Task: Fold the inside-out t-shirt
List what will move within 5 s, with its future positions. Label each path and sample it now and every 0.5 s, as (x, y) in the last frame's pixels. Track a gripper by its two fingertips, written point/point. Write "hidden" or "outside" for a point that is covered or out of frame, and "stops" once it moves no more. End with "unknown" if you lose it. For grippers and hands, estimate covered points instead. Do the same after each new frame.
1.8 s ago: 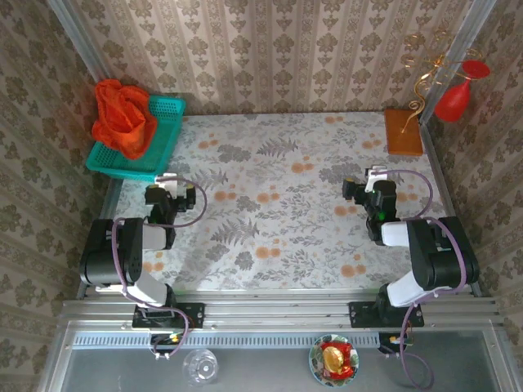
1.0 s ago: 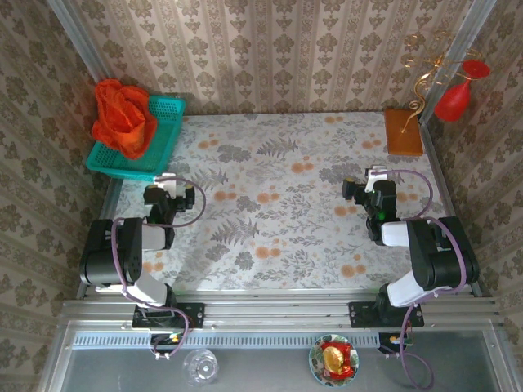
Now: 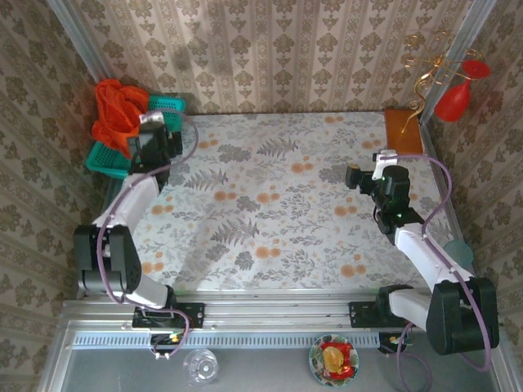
orange t-shirt: (124, 118) (124, 118) (124, 118) (128, 114) (132, 110) (174, 138) (223, 171) (273, 207) (271, 208) stops
robot's left gripper: (139, 139)/(170, 136) (116, 133)/(145, 128) (124, 141)/(135, 138) (128, 134)/(128, 134) (131, 98)/(131, 97) (166, 74)/(166, 74) (243, 117)/(243, 118) (277, 164)/(294, 177) (223, 214)/(240, 217) (221, 253)/(237, 250) (233, 250)/(244, 246)
robot's right gripper: (354, 167)/(384, 167) (348, 165)/(378, 164) (346, 171)/(377, 169) (343, 174)/(372, 173) (339, 175)/(370, 173) (338, 175)/(368, 173) (340, 172)/(367, 173) (328, 183)/(352, 187) (301, 178)/(323, 178) (288, 171)/(306, 168) (299, 179)/(303, 178)

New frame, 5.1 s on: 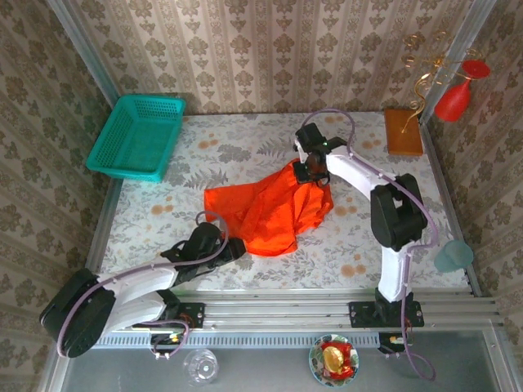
orange t-shirt: (270, 210) (287, 198) (304, 183) (283, 190) (274, 207) (273, 210) stops
robot's left gripper: (235, 250)/(244, 246) (243, 225)/(244, 225) (233, 206)/(239, 205) (221, 196)/(229, 196) (223, 202)/(232, 202) (220, 206)/(229, 205) (220, 209)/(228, 209) (216, 209)/(224, 209) (225, 206)/(238, 212) (258, 198)/(272, 218) (276, 199)/(279, 204)
robot's right gripper: (301, 179)/(304, 178) (315, 166)/(315, 165) (313, 143)/(314, 143) (294, 130)/(295, 130) (305, 144)/(320, 145) (290, 210)/(303, 197) (285, 234)/(285, 220) (283, 229)/(283, 228) (287, 216)/(287, 216) (290, 204)/(290, 204) (300, 192)/(300, 192)

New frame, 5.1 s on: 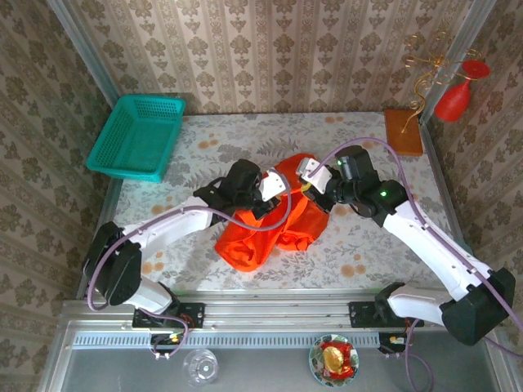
orange t-shirt: (273, 212) (268, 212) (263, 212) (259, 216) (258, 215) (254, 190) (267, 166) (264, 150) (259, 136) (265, 159) (270, 182)
robot's left gripper: (278, 198)/(278, 198) (259, 107)/(260, 107) (250, 110)/(250, 110) (276, 185)/(276, 185) (272, 174)/(272, 175) (216, 134)/(217, 135) (176, 118)/(176, 118) (183, 82)/(184, 82) (171, 61)/(171, 61) (217, 190)/(217, 190) (228, 193)/(229, 193)
robot's right gripper: (303, 188)/(303, 188) (286, 135)/(286, 135) (325, 101)/(325, 101) (305, 206)/(315, 198) (273, 237)/(290, 225) (294, 217)/(294, 217) (382, 116)/(382, 116) (344, 87)/(344, 87) (344, 64)/(344, 63) (326, 189)/(326, 189) (311, 218)/(321, 218)

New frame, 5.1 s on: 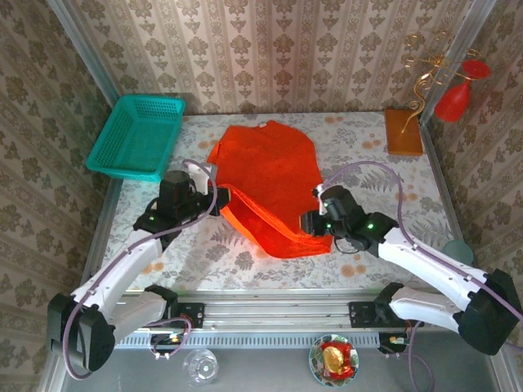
orange t-shirt: (271, 186) (271, 186) (271, 187) (270, 189) (268, 194) (271, 199) (274, 207) (271, 208) (271, 217) (271, 235) (271, 237)
robot's left gripper: (229, 191)/(229, 191) (233, 195)/(234, 195) (237, 201)/(238, 201) (241, 204)/(242, 204) (244, 204)/(245, 204) (237, 196)/(238, 197) (221, 167)/(221, 167) (220, 174)/(220, 174) (206, 201)/(207, 201) (201, 216)/(213, 214) (257, 207)/(270, 212)
robot's right gripper: (303, 220)/(311, 219) (257, 231)/(257, 231) (244, 199)/(247, 198) (266, 186)/(275, 186) (243, 195)/(268, 190) (265, 202)/(268, 202) (277, 203)/(278, 203) (278, 194)/(279, 194) (307, 198)/(307, 198) (311, 231)/(324, 230) (293, 226)/(307, 224)

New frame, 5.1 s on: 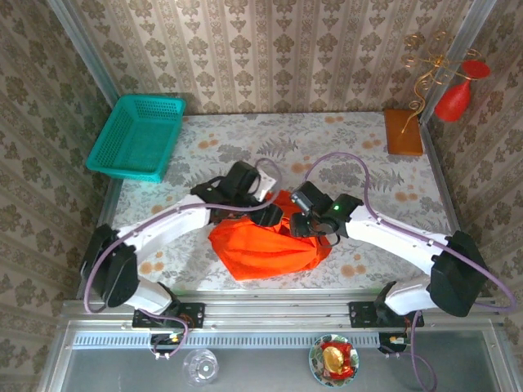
orange t-shirt: (271, 237) (271, 237) (268, 198) (275, 213) (284, 243) (285, 243) (286, 245) (284, 234) (286, 237) stops
robot's left gripper: (267, 208)/(279, 216) (270, 217)/(274, 220) (212, 171)/(212, 171) (213, 228)/(218, 227) (244, 212)/(256, 218) (267, 209)/(280, 223) (266, 207)/(269, 210) (227, 195)/(228, 195) (214, 207)/(225, 207) (223, 212)/(235, 213) (236, 201)/(248, 204)
robot's right gripper: (296, 228)/(307, 226) (309, 225)/(309, 225) (339, 188)/(340, 188) (345, 229)/(350, 229) (311, 228)/(323, 228) (296, 242)/(317, 247) (328, 264)/(334, 265) (352, 243)/(352, 243) (313, 228)/(326, 230) (308, 229)/(313, 229) (277, 204)/(277, 204)

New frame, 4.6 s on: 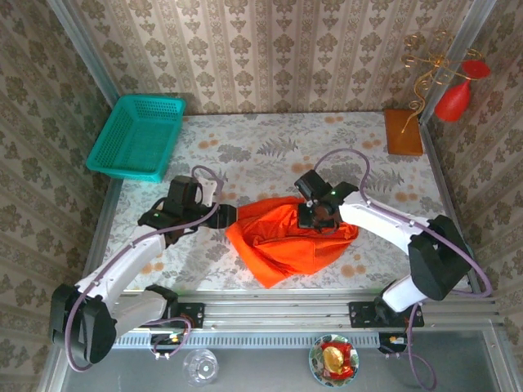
orange t-shirt: (287, 238) (286, 238) (282, 239) (282, 239) (282, 239) (282, 239) (282, 239) (281, 234) (277, 203) (272, 189) (272, 213)
robot's left gripper: (225, 211)/(237, 213) (233, 200)/(246, 203) (238, 204)/(251, 208) (269, 215)/(281, 221) (273, 223)/(279, 234) (275, 226)/(278, 238) (280, 215)/(280, 215) (263, 192)/(263, 192) (228, 164)/(228, 164) (176, 155)/(176, 155) (217, 187)/(217, 187)
robot's right gripper: (305, 223)/(306, 224) (270, 210)/(270, 210) (295, 241)/(308, 240) (308, 233)/(321, 233) (323, 233)/(336, 236) (326, 234)/(339, 237) (323, 250)/(342, 253) (325, 231)/(343, 239) (342, 181)/(342, 181) (355, 175)/(356, 175) (314, 213)/(326, 215)

